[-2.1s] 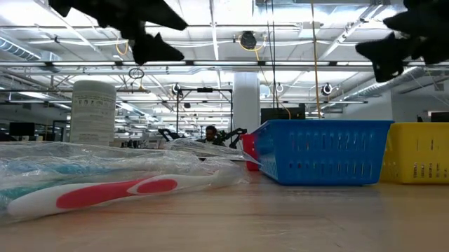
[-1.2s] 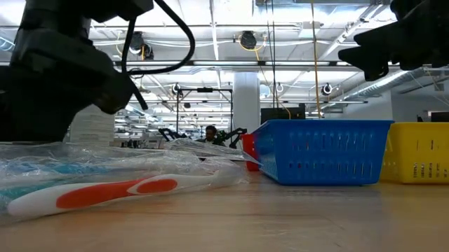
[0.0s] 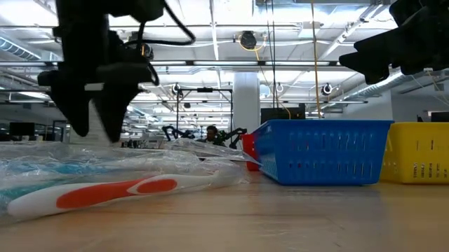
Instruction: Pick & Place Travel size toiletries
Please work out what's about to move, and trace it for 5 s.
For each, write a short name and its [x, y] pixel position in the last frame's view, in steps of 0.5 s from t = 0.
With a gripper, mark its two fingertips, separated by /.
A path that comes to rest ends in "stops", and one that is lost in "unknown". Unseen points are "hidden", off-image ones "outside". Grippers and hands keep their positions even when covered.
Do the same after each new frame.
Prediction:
metal nail clipper: hidden hidden hidden hidden hidden hidden hidden [329, 26] [328, 33] [326, 37] [326, 31]
robot's left gripper: [85, 136]/[112, 143] [76, 163]/[117, 171] [81, 177]/[111, 183] [115, 180]/[118, 181] [176, 146]/[178, 146] [277, 28]/[279, 26] outside [338, 12]/[340, 10] [337, 13]/[338, 11] [336, 16]/[338, 13] [334, 18]/[337, 13]
robot's right gripper: [351, 62]/[337, 73] [351, 65]/[338, 75] [351, 65]/[338, 75] [351, 65]/[338, 75] [350, 63]/[337, 74] [340, 65]/[331, 75] [334, 48]/[327, 59] [336, 37]/[327, 50] [327, 39]/[320, 52] [319, 49]/[316, 55] [319, 47]/[319, 47]

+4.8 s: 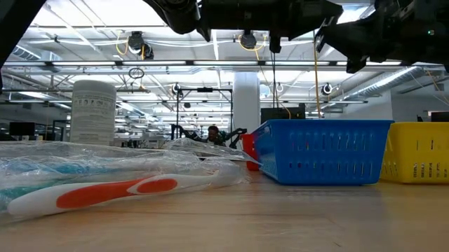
metal nail clipper: [325, 33] [329, 29] [349, 51] [374, 79] [398, 108] hidden hidden hidden hidden hidden hidden
nail clipper in clear wrapper: hidden hidden hidden hidden hidden hidden hidden hidden hidden [148, 134] [212, 78]
robot's left gripper: [336, 15]/[339, 11] [334, 19]/[340, 10] [262, 26]/[272, 15] [177, 69]/[189, 69] [162, 90]/[172, 91] [161, 98]/[170, 98] [127, 119]/[122, 120] [81, 175]/[67, 180] [85, 181]/[80, 183] [162, 125]/[161, 125] [230, 12]/[230, 11]
robot's right gripper: [320, 46]/[319, 48] [321, 43]/[321, 44] [324, 51]/[324, 52] [390, 104]/[390, 104] [402, 141]/[399, 144] [402, 57]/[378, 75] [382, 26]/[361, 40] [378, 37]/[358, 51] [379, 42]/[359, 55] [374, 45]/[356, 57] [338, 56]/[330, 65]

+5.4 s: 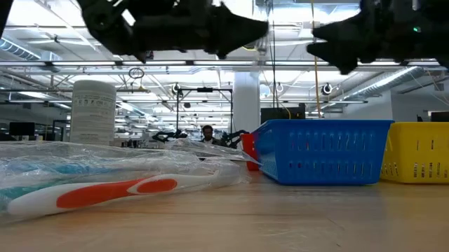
nail clipper in clear wrapper: [263, 34] [279, 34] [278, 36] [278, 38] [280, 38] [297, 39] [339, 67] [380, 95] [405, 112] hidden hidden
robot's left gripper: [267, 27]/[267, 26] [285, 21]/[285, 20] [285, 27]/[285, 26] [285, 28]/[285, 26] [290, 32]/[291, 24] outside [203, 43]/[208, 33] [163, 98]/[176, 101] [166, 97]/[179, 97] [173, 98]/[172, 73] [67, 77]/[48, 36]
robot's right gripper: [312, 48]/[306, 61] [287, 21]/[279, 36] [275, 14]/[270, 25] [269, 32]/[269, 34] [270, 34]/[269, 36] [282, 38]/[281, 40] [363, 48]/[358, 52] [380, 85]/[375, 88] [384, 80]/[370, 92] [377, 14]/[359, 26] [360, 40]/[346, 49]

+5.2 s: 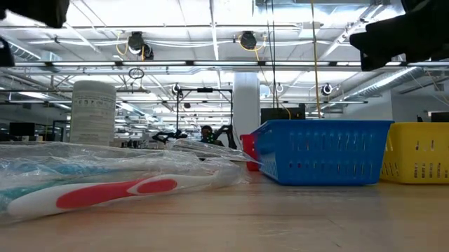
metal nail clipper: hidden hidden hidden hidden [174, 27] [213, 26] [262, 23] [283, 23] [283, 24] [297, 25] [320, 27]
robot's left gripper: outside outside outside [56, 163]/[55, 164] [156, 49]/[156, 49] outside [269, 17]/[269, 16] [286, 20]/[285, 19] [286, 22]/[286, 21] [286, 23]/[286, 22] [281, 42]/[285, 32]
robot's right gripper: [361, 47]/[347, 55] [361, 48]/[347, 55] [362, 54]/[348, 60] [356, 56]/[343, 63] [355, 56]/[342, 63] [347, 53]/[337, 60] [324, 46]/[319, 55] [297, 13]/[286, 34] [274, 15]/[266, 32] [271, 24]/[269, 27] [273, 31]/[271, 33]

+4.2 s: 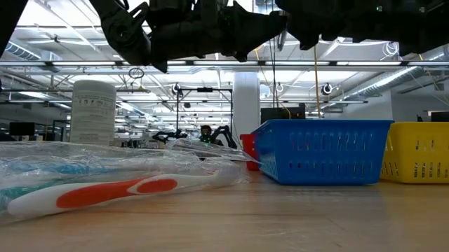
metal nail clipper: [283, 24] [306, 26] [329, 28] [365, 34] [415, 108] [403, 119] hidden hidden hidden hidden hidden
robot's left gripper: [286, 22]/[286, 21] [286, 24]/[286, 22] [263, 31]/[267, 18] [203, 71]/[209, 62] [182, 92]/[191, 85] [182, 91]/[192, 83] [187, 91]/[192, 77] [97, 94]/[92, 71] outside outside outside
robot's right gripper: [273, 19]/[267, 31] [271, 26]/[269, 29] [282, 35]/[280, 37] [340, 26]/[335, 30] [381, 104]/[376, 108] [388, 108]/[374, 120] [384, 36]/[362, 53] [371, 39]/[353, 52] [370, 51]/[352, 63] [370, 55]/[352, 66] [370, 56]/[353, 67]

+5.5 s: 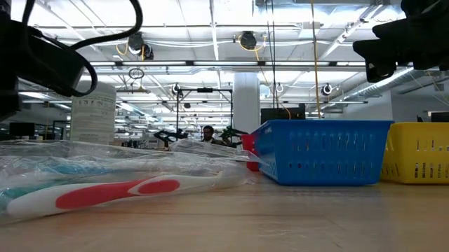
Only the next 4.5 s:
metal nail clipper: hidden [37, 108] [129, 79] [222, 51] [279, 31] [280, 32] [280, 40] [281, 51] [322, 53] [387, 86]
robot's left gripper: outside [53, 116]/[52, 115] [178, 47]/[179, 47] [274, 26]/[274, 25] [284, 24]/[284, 22] [284, 28]/[284, 26] [283, 35]/[283, 33] [270, 30]/[274, 25] [208, 44]/[220, 44] [180, 86]/[194, 90]
robot's right gripper: [370, 58]/[353, 69] [370, 58]/[353, 69] [348, 69]/[340, 76] [329, 82]/[326, 91] [285, 66]/[283, 80] [260, 51]/[258, 66] [260, 62]/[259, 64] [259, 69]/[259, 71] [292, 78]/[291, 80] [397, 131]/[393, 134]

